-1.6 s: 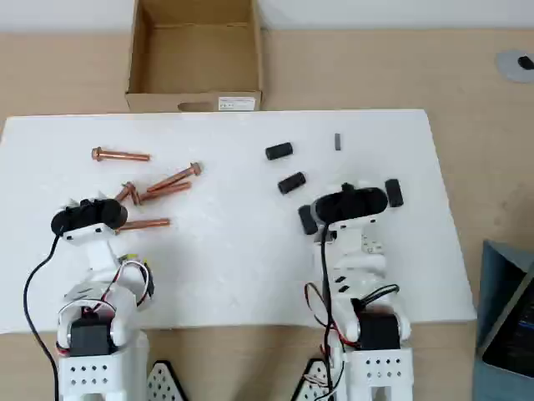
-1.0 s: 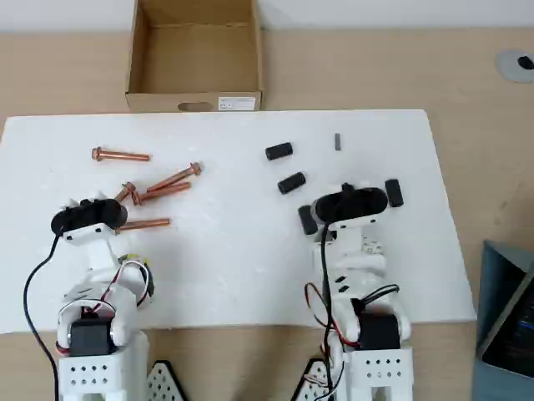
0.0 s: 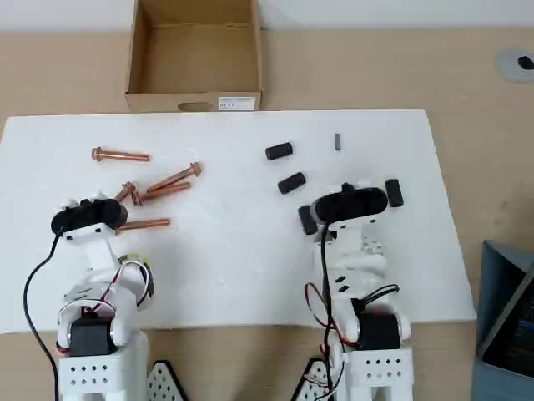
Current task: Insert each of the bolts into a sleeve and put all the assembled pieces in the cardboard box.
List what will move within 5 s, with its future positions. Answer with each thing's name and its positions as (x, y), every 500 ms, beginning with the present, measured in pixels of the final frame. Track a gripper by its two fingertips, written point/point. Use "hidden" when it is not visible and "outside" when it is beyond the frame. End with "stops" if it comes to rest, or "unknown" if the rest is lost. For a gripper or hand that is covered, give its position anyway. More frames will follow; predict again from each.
left gripper: (120, 256)/(127, 255) (122, 255)/(129, 254) (125, 254)/(131, 253) (127, 253)/(133, 251) (117, 230)/(125, 228) (107, 214)/(115, 213) (94, 206)/(103, 206) (89, 212)/(108, 210) (87, 216)/(115, 213) stops
right gripper: (341, 237)/(349, 236) (342, 238)/(349, 237) (342, 238)/(349, 237) (342, 238)/(350, 237) (357, 222)/(364, 220) (362, 194)/(371, 192) (362, 185)/(374, 181) (351, 193)/(372, 180) (346, 200)/(366, 185) (344, 200)/(362, 186) (343, 200)/(358, 188)

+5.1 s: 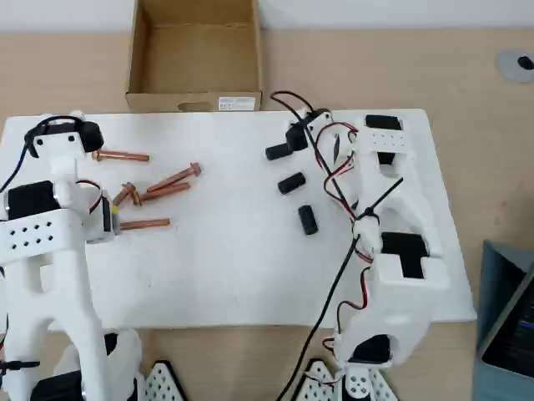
black sleeve: (350, 195) (350, 195) (359, 181) (372, 159) (382, 152) (389, 156) (391, 158) (391, 158) (391, 158) (392, 157) (396, 150)
copper bolt: (176, 177) (176, 177) (176, 177) (176, 177) (176, 177) (176, 177) (176, 177) (175, 178) hidden hidden (152, 111)
copper bolt: (161, 193) (161, 193) (161, 193) (161, 193) (161, 193) (161, 193) (161, 193) (161, 193) (169, 207) (179, 224) (177, 222)
copper bolt: (139, 225) (139, 225) (139, 225) (139, 225) (139, 225) (139, 225) (139, 225) hidden hidden (160, 273) (194, 295)
left gripper: (88, 217)/(116, 215) (88, 218)/(116, 216) (98, 210)/(125, 211) (116, 195)/(140, 201) (135, 180)/(157, 189) (155, 164)/(176, 176) (171, 160)/(190, 173) (180, 165)/(192, 176) (178, 157)/(187, 164) (170, 133)/(180, 138) (150, 87)/(161, 90)
right gripper: (343, 200)/(357, 189) (342, 198)/(356, 186) (351, 185)/(365, 176) (365, 166)/(381, 160) (375, 161)/(392, 156) (381, 164)/(398, 160) (384, 165)/(400, 161) (384, 165)/(400, 161) (384, 165)/(400, 161) (385, 164)/(402, 160) (389, 158)/(406, 154)

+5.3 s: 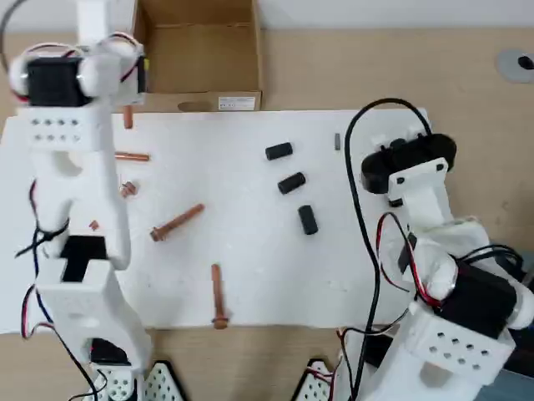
black sleeve: (399, 148) (442, 129) (433, 192) (422, 208) (372, 207) (301, 215) (254, 235) (242, 241) stops
copper bolt: (128, 94) (70, 79) (43, 164) (74, 225) (95, 236) (139, 219) (182, 214) (198, 215) (208, 216) (211, 215) (220, 220)
copper bolt: (219, 297) (245, 289) (259, 279) (264, 274) (266, 272) (266, 272) (266, 272) hidden hidden hidden hidden
left gripper: (123, 68)/(135, 68) (50, 55)/(63, 48) (16, 148)/(33, 135) (48, 219)/(65, 205) (70, 234)/(86, 221) (115, 213)/(133, 202) (158, 205)/(178, 196) (173, 205)/(194, 197) (183, 206)/(204, 198) (186, 203)/(207, 196) (196, 207)/(217, 202)
right gripper: (391, 155)/(409, 150) (433, 136)/(453, 134) (422, 197)/(444, 196) (411, 213)/(433, 212) (363, 213)/(383, 207) (294, 223)/(310, 212) (247, 243)/(262, 228) (235, 249)/(251, 232) stops

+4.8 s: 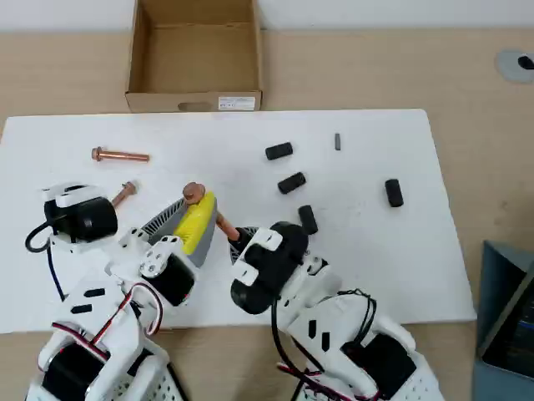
black sleeve: (243, 241) (244, 241) (243, 246) (243, 246) (244, 245) hidden hidden hidden hidden (229, 63) hidden
copper bolt: (214, 214) (229, 229) (234, 241) (239, 242) (243, 243) (271, 235) hidden hidden hidden hidden (229, 57)
left gripper: (188, 200)/(209, 194) (209, 217)/(229, 215) (214, 235)/(235, 231) (210, 225)/(236, 226) (205, 216)/(238, 221) (137, 192)/(144, 192) (117, 215)/(123, 214) (116, 238)/(123, 236) stops
right gripper: (234, 249)/(250, 232) (235, 250)/(251, 232) (234, 253)/(249, 236) (235, 253)/(250, 236) (235, 252)/(251, 235) (264, 243)/(280, 228) (274, 168)/(291, 157) (253, 96)/(270, 86) (225, 68)/(237, 56) (224, 71)/(235, 55) (228, 73)/(241, 50)

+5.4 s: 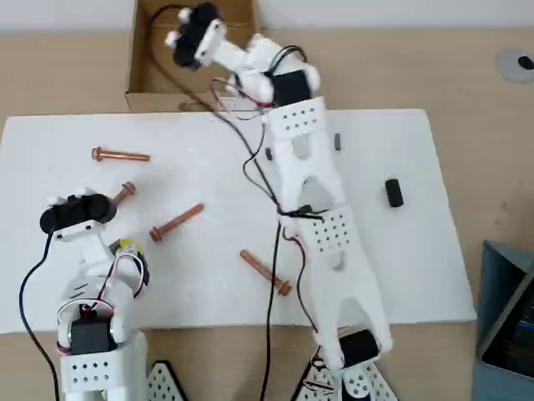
black sleeve: (394, 193) (394, 193) (394, 193) (394, 193) (394, 193) (394, 193) (394, 193) (398, 189) (407, 179) hidden (407, 129)
left gripper: (118, 241)/(124, 239) (118, 241)/(124, 239) (118, 241)/(124, 239) (118, 241)/(124, 239) (118, 241)/(124, 239) (118, 241)/(124, 239) (118, 241)/(124, 239) (118, 241)/(124, 239) (118, 241)/(124, 239) (116, 238)/(123, 236) (108, 222)/(115, 220)
right gripper: (239, 70)/(253, 48) (275, 44)/(291, 23) (310, 92)/(330, 76) (346, 139)/(368, 128) (374, 179)/(398, 171) (375, 187)/(399, 179) (383, 193)/(404, 188) (390, 189)/(406, 186) (399, 178)/(415, 174) (400, 143)/(418, 139) (398, 136)/(417, 133)

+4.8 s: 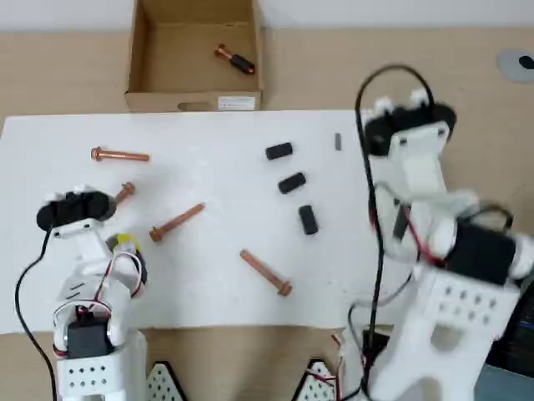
black sleeve: (401, 116) (415, 150) (437, 151) (441, 148) (444, 145) stops
left gripper: (115, 235)/(122, 233) (98, 203)/(105, 201) (157, 199)/(164, 201) (201, 229)/(204, 236) (227, 257)/(224, 270) (243, 263)/(237, 281) (261, 256)/(253, 274) (270, 262)/(261, 278) (276, 268)/(269, 283) (274, 273)/(268, 285) (273, 278)/(268, 287)
right gripper: (393, 124)/(411, 119) (406, 155)/(425, 154) (427, 155)/(446, 157) (431, 152)/(451, 153) (434, 149)/(453, 151) stops

